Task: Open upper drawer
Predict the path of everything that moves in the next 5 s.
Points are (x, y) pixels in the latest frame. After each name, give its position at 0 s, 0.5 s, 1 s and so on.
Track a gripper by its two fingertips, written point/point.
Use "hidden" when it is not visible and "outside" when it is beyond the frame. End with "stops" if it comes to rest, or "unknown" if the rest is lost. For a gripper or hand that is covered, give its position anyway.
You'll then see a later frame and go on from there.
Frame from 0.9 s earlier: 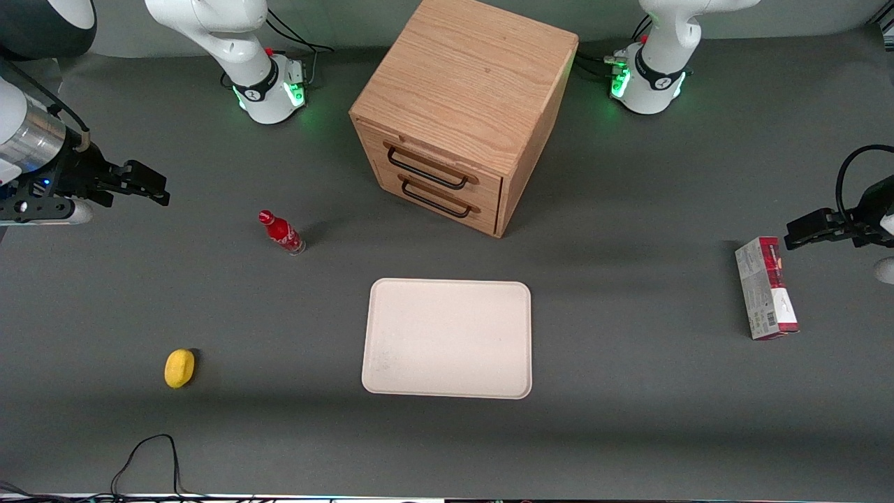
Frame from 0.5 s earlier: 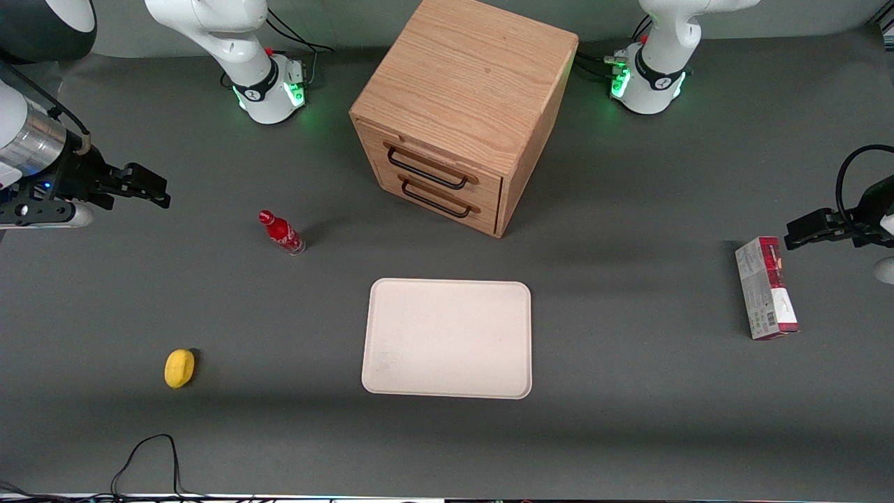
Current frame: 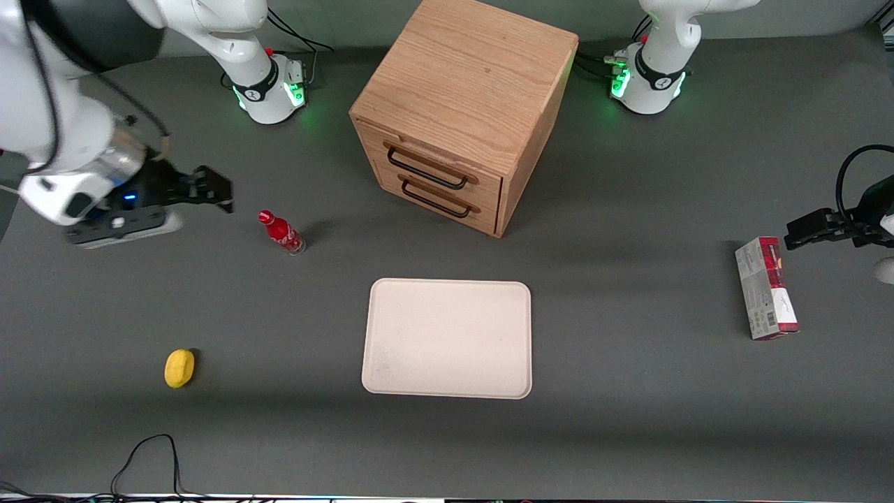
wooden upper drawer with black handle: (457, 123) (457, 123) (457, 123) (457, 123) (457, 123) (454, 129) (443, 149) (432, 169) (416, 197) (404, 216) (400, 222)
left gripper: (232, 208)/(228, 186) (303, 181)/(294, 163) (374, 154)/(360, 140) (418, 145)/(403, 134) (426, 160)/(416, 149) (428, 177)/(421, 167) (417, 202)/(409, 191) (405, 226)/(397, 215) (372, 255)/(359, 243) (343, 269)/(327, 256) (296, 274)/(281, 260)

